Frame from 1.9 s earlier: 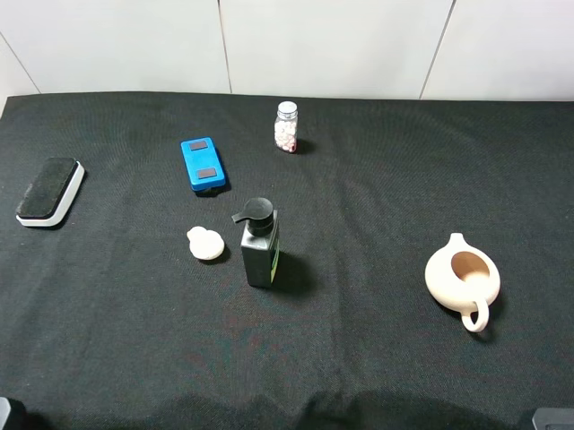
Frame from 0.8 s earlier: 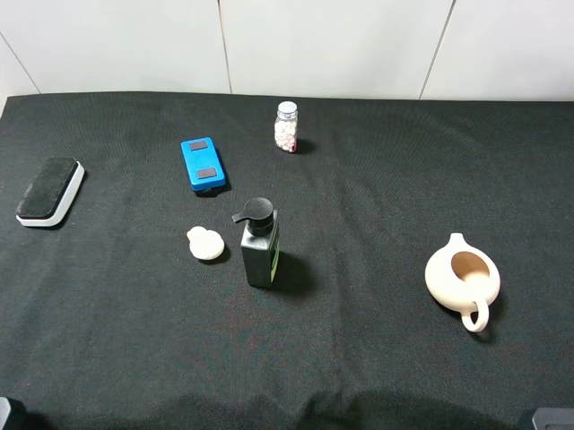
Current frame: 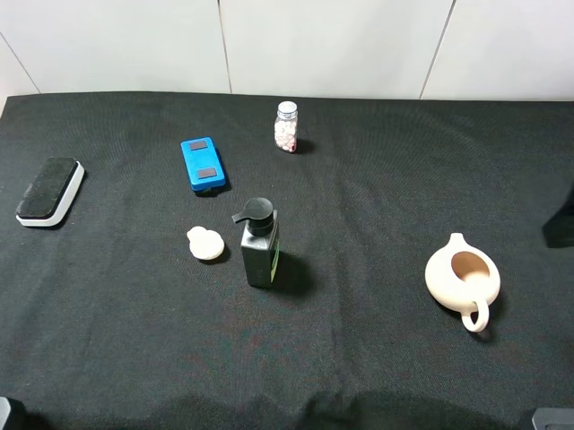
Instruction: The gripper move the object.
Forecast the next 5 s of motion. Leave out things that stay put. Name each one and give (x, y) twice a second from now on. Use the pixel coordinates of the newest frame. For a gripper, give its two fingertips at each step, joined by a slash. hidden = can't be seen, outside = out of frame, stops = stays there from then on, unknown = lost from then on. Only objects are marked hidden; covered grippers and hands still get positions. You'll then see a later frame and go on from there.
cream ceramic teapot: (463, 279) (463, 279) (463, 279) (463, 279) (463, 279) (463, 279) (463, 279) (469, 278) (475, 277) (475, 277) (484, 267)
black robot gripper: (544, 238)/(572, 244) (503, 228)/(572, 232) (484, 233)/(566, 237) (477, 255)/(555, 260) (475, 265)/(552, 268) (473, 268)/(546, 271) (466, 277)/(530, 283) (477, 280)/(516, 285) (490, 280)/(507, 283) (491, 280)/(507, 283) (501, 270)/(517, 274)

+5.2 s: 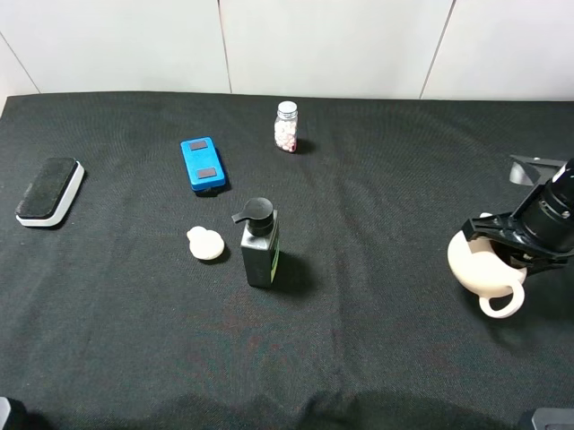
cream ceramic teapot: (487, 263) (495, 244) (476, 196) (458, 149) (428, 127) (396, 112) (365, 96) (346, 101) (334, 113) (333, 129) (334, 136)
black robot gripper: (504, 266)/(520, 271) (514, 248)/(532, 252) (497, 199)/(514, 204) (480, 150)/(497, 156) (449, 129)/(465, 134) (416, 115)/(430, 118) (382, 101)/(395, 103) (361, 106)/(373, 108) (347, 117)/(358, 119) (346, 131)/(357, 133) (344, 136)/(358, 138)

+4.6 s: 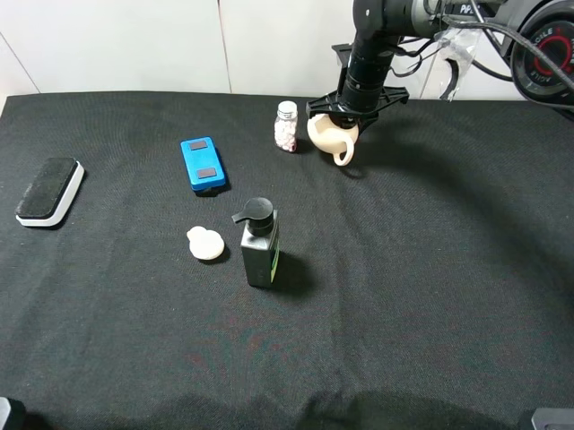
black robot gripper: (345, 135)/(356, 137) (343, 137)/(359, 138) (339, 135)/(364, 135) (333, 132)/(372, 128) (330, 125)/(379, 118) (331, 108)/(385, 101) (331, 90)/(390, 84) (331, 49)/(396, 43) (349, 27)/(421, 22) (371, 12)/(451, 7) (415, 10)/(506, 3)

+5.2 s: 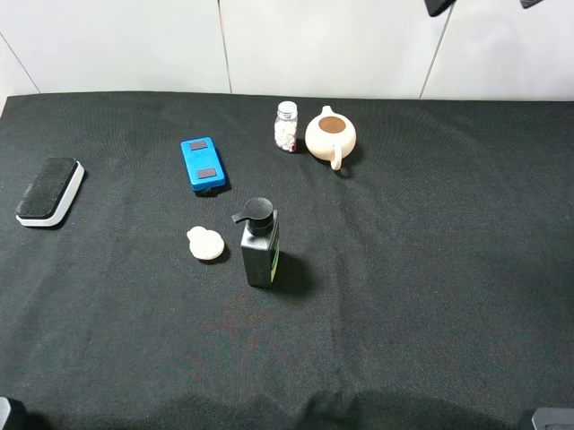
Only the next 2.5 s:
black robot gripper: (431, 14)/(525, 6) (483, 43)/(572, 36) (549, 131)/(572, 128) outside outside outside

